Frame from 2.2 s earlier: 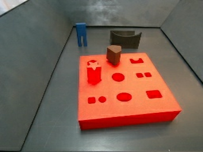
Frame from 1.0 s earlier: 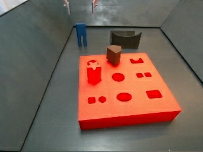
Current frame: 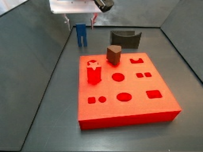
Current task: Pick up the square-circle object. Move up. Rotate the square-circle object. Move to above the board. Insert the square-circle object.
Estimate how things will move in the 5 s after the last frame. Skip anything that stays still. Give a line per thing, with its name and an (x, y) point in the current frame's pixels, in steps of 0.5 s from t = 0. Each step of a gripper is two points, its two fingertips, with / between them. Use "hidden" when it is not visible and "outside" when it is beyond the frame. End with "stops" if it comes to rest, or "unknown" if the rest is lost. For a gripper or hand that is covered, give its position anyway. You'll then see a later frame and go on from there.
blue two-legged square-circle peg: (82, 34) (82, 34) (82, 34) (82, 35) (81, 27) (83, 15) (88, 3) (87, 1) stops
gripper: (92, 29)/(72, 30) (91, 33)/(72, 34) (86, 33)/(78, 33) (86, 33)/(78, 34) (86, 28)/(77, 28) (88, 15)/(79, 15) outside outside outside outside outside

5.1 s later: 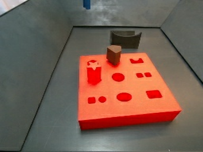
blue two-legged square-circle peg: (87, 1) (86, 1) (86, 1) (86, 1) (87, 1) (87, 1) (88, 3) (88, 7) (88, 12) (89, 24) (89, 32)
gripper: outside outside outside outside outside outside outside outside (84, 11)/(94, 11) (85, 26)/(94, 26) (82, 34)/(98, 34)

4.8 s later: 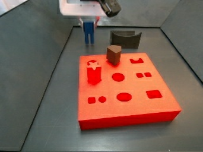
gripper: (85, 32)/(94, 32) (81, 30)/(100, 30) (79, 17)/(100, 16) (79, 17)/(99, 15) (80, 18)/(98, 14) (83, 19)/(95, 13) (86, 19)/(92, 12) (90, 19)/(88, 12) (94, 19)/(85, 13) (97, 18)/(82, 14) (99, 17)/(80, 15)

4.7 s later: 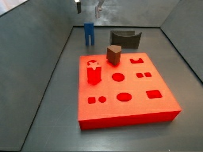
blue two-legged square-circle peg: (89, 33) (89, 33) (89, 33) (89, 33) (88, 32) (85, 19) (81, 3) hidden hidden hidden hidden
gripper: (98, 18)/(81, 14) (99, 16)/(79, 15) (99, 18)/(78, 18) (99, 31)/(79, 30) (93, 34)/(85, 34) (90, 21)/(81, 21) (87, 4)/(77, 3) outside outside outside outside

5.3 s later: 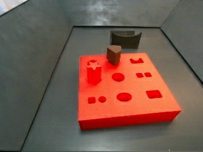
blue two-legged square-circle peg: hidden hidden hidden (97, 3) (95, 27) (96, 58) (98, 70) (99, 75) (100, 80) (98, 82) (96, 83)
gripper: outside outside outside outside (106, 35)/(85, 34) (109, 72)/(88, 73) (111, 79)/(92, 80) (114, 84)/(95, 85) (110, 85)/(92, 86) (107, 86)/(89, 87) (107, 87)/(89, 87)

